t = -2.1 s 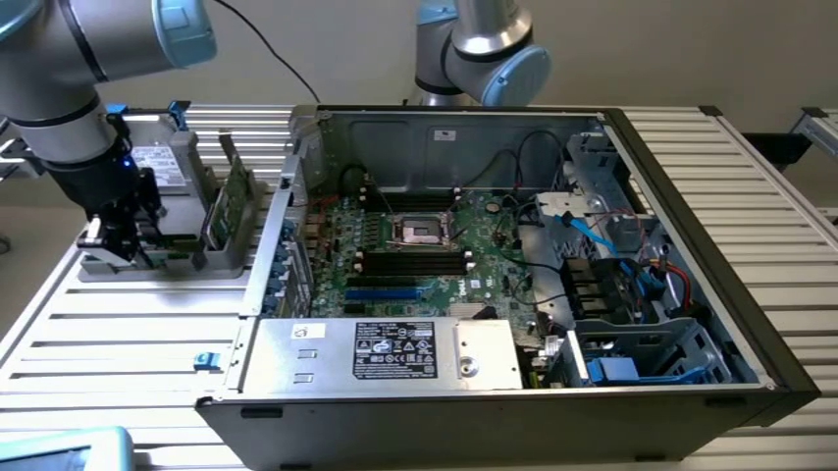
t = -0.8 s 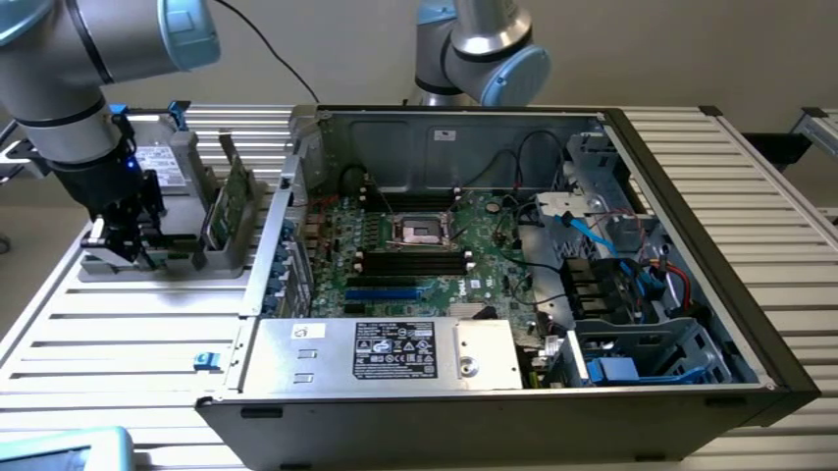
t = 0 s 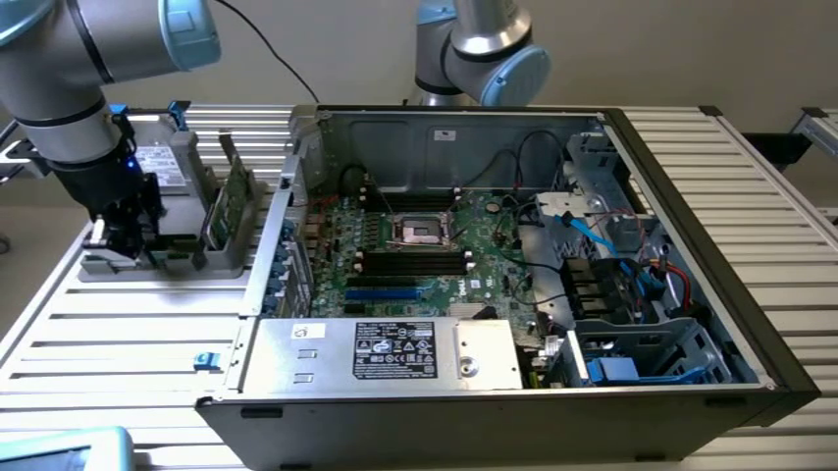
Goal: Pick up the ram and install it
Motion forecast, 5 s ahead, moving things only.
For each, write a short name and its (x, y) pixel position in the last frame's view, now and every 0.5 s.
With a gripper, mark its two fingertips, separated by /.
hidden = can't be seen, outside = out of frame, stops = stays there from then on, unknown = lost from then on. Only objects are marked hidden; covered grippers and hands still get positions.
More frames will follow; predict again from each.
green RAM stick: (141, 258) (141, 257) (140, 256) (133, 247) (122, 235) (113, 222) (104, 209) (100, 195) (98, 181) (96, 167) (104, 155)
gripper: (155, 248)/(145, 268) (152, 255)/(148, 261) (149, 255)/(148, 256) (143, 245)/(142, 246) (136, 233)/(135, 235) (129, 220)/(128, 222) (120, 207)/(119, 209) (113, 193)/(112, 195) (112, 179)/(111, 180) (113, 162)/(111, 164) (116, 146)/(115, 148)

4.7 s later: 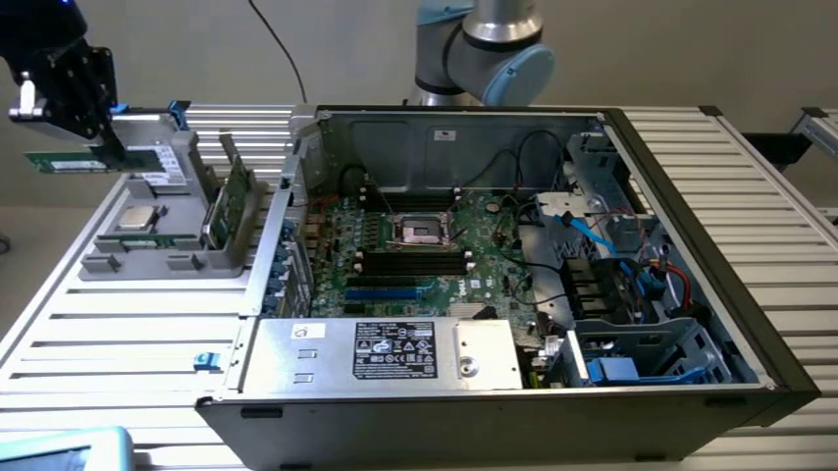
green RAM stick: (96, 161) (109, 151) (123, 141) (136, 131) (158, 129) (180, 127) (202, 125) (224, 124) (247, 124) (270, 124) (293, 124)
gripper: (113, 155)/(112, 157) (120, 141)/(119, 143) (135, 132)/(134, 134) (154, 125)/(153, 127) (175, 121)/(174, 122) (197, 119)/(196, 121) (220, 119)/(219, 120) (243, 118)/(242, 120) (266, 118)/(265, 120) (289, 118)/(288, 119) (311, 117)/(311, 119)

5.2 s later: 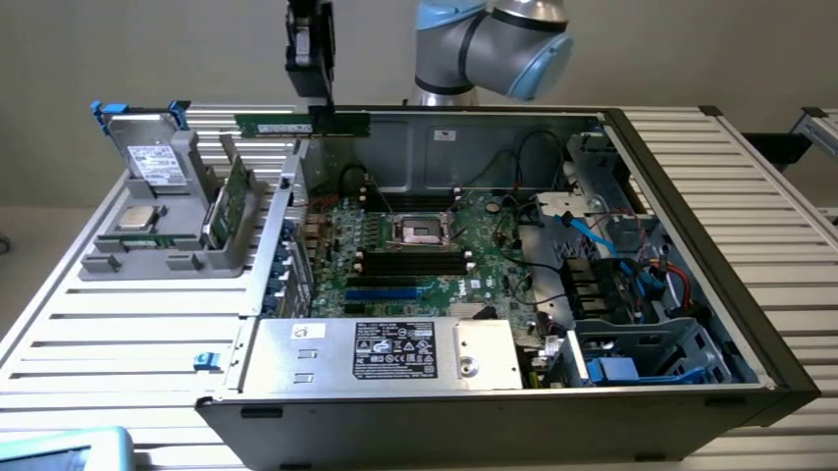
green RAM stick: (302, 124) (325, 124) (348, 124) (371, 124) (387, 124) (404, 123) (420, 123) (421, 123) (423, 123) (422, 126) (421, 131)
gripper: (320, 117)/(320, 119) (343, 117)/(343, 119) (366, 117)/(366, 119) (388, 117)/(388, 118) (411, 117)/(411, 118) (430, 117)/(430, 119) (438, 115)/(438, 117) stops

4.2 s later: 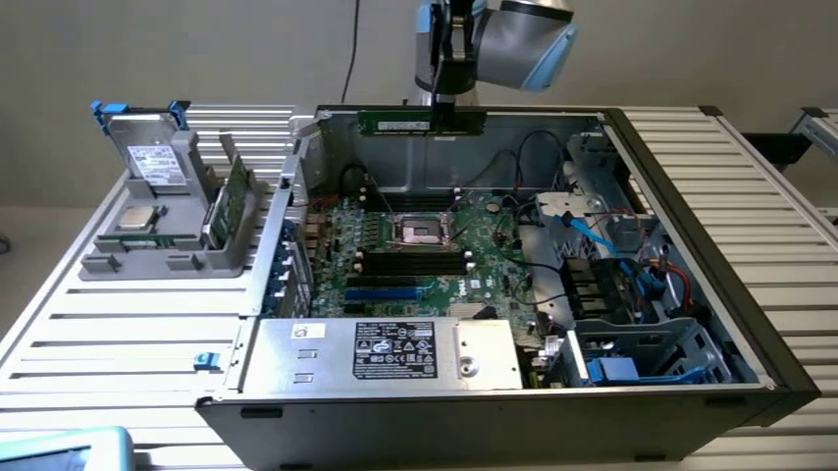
green RAM stick: (423, 123) (422, 128) (421, 133) (419, 138) (419, 144) (419, 151) (419, 159) (418, 170) (418, 178) (418, 184) (418, 190)
gripper: (441, 115)/(441, 116) (441, 115)/(441, 116) (438, 121)/(439, 122) (437, 129)/(437, 130) (436, 136)/(437, 138) (436, 141)/(437, 143) (436, 151)/(436, 152) (435, 161)/(436, 162) (435, 169)/(435, 170) (434, 176)/(435, 177) (434, 183)/(434, 185)

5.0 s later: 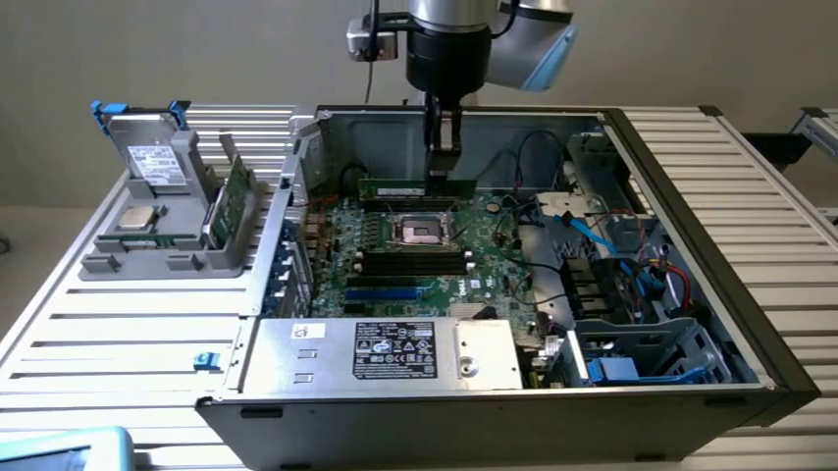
green RAM stick: (418, 190) (418, 199) (418, 207) (418, 215) (418, 218) (418, 222) (418, 227) (418, 233) (418, 238) stops
gripper: (434, 183)/(434, 185) (434, 192)/(434, 194) (434, 202)/(434, 203) (434, 209)/(434, 211) (433, 212)/(433, 214) (433, 215)/(433, 217) (433, 221)/(433, 222) (432, 226)/(432, 228) (432, 232)/(432, 233) (431, 236)/(432, 238) (432, 239)/(432, 241)

